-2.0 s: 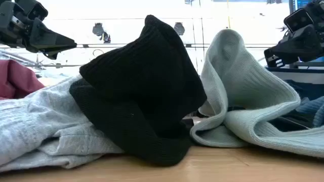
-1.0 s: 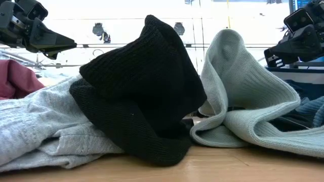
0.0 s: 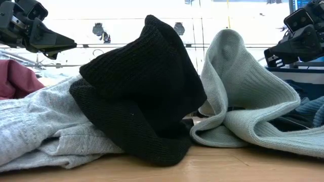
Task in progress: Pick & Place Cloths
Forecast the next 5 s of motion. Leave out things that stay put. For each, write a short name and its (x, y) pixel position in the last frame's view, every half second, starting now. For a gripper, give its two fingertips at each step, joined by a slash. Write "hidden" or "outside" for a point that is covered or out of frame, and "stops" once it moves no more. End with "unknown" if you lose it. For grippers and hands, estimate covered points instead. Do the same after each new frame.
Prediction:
robot's left gripper: (77, 45)/(74, 43) (77, 45)/(74, 43) (79, 46)/(77, 45) (80, 31)/(79, 27) (79, 25)/(77, 20) (77, 28)/(74, 24) (77, 30)/(74, 26) stops
robot's right gripper: (270, 53)/(270, 53) (270, 53)/(270, 53) (269, 49)/(269, 50) (269, 49)/(269, 49) (269, 49)/(269, 49) (267, 34)/(267, 35) (272, 20)/(271, 20) (262, 12)/(262, 12) (249, 58)/(249, 58) (290, 74)/(287, 75) outside

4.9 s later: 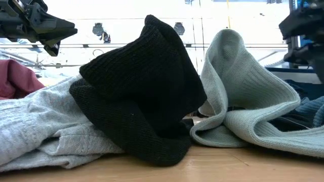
blue sock: (309, 105) (309, 105) (309, 105) (309, 109) (309, 110) (309, 107) (306, 86) (284, 71) (188, 18) (178, 2) (164, 2)
robot's left gripper: (77, 30)/(74, 26) (77, 33)/(74, 29) (77, 33)/(74, 29) (77, 33)/(74, 29) (77, 33)/(74, 29) (77, 33)/(74, 28) (77, 23)/(73, 18) (78, 4)/outside outside outside outside
robot's right gripper: outside outside outside/(309, 101) outside/(312, 120) outside/(323, 127) outside (290, 69)/(290, 69) (234, 7)/(234, 7) outside outside outside

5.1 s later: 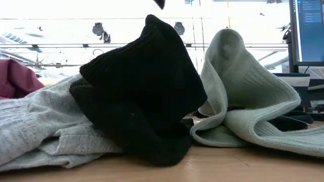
blue sock: (160, 3) hidden hidden hidden hidden (164, 4) (149, 22) (135, 41) (120, 58) (106, 68) (92, 78)
robot's left gripper: outside outside outside outside outside outside outside outside (120, 29)/(121, 29) (100, 50)/(101, 50) (92, 60)/(93, 60)
robot's right gripper: outside outside outside outside outside outside outside outside outside outside (265, 4)/(253, 5)

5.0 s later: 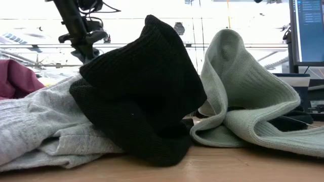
robot's left gripper: (92, 60)/(93, 60) (91, 74)/(91, 74) (90, 84)/(91, 84) (88, 84)/(94, 84) (89, 79)/(97, 76) (99, 58)/(103, 52) (120, 30)/(118, 21) (120, 8)/outside (120, 10)/outside stops
robot's right gripper: (265, 4)/(253, 5) (264, 4)/(253, 6) (264, 4)/(252, 6) (264, 4)/(252, 6) (264, 4)/(252, 6) outside/(256, 2) (272, 26)/(256, 29) (249, 15)/(232, 22) (229, 18)/(215, 28) (217, 19)/(205, 31) (209, 73)/(200, 76)

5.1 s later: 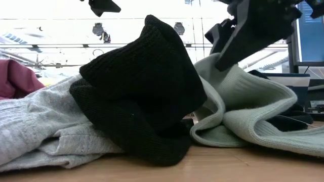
pale green sock: (248, 108) (246, 107) (238, 76) (216, 45) (195, 21) (178, 23) (169, 17) (163, 21) (150, 28) (129, 28) (116, 32)
robot's left gripper: (120, 10)/outside (120, 10)/outside (120, 13)/outside (132, 5)/outside outside outside outside (162, 6)/(162, 6) (152, 15)/(152, 15) (127, 4)/(127, 4) (116, 5)/(116, 5)
robot's right gripper: (209, 76)/(201, 78) (207, 80)/(207, 80) (181, 1)/(181, 1) outside outside outside outside outside outside outside outside/(269, 13)

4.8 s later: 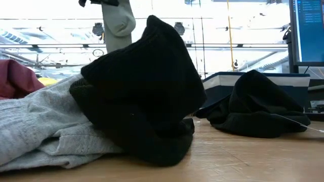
pale green sock: (118, 29) (112, 35) (95, 50) (82, 60) (82, 65) (82, 71) (80, 78) (79, 82) (79, 85) stops
robot's left gripper: (118, 4)/(118, 4) (111, 11)/(111, 11) (96, 27)/(96, 27) (87, 39)/(87, 39) (88, 43)/(88, 43) (87, 60)/(87, 60) (81, 75)/(81, 75) (80, 84)/(80, 84) (77, 86)/(77, 86) (77, 86)/(78, 86) (76, 86)/(80, 86)
robot's right gripper: outside/(258, 2) (299, 11)/(274, 24) (297, 16)/(274, 28) (296, 10)/(272, 24) stops

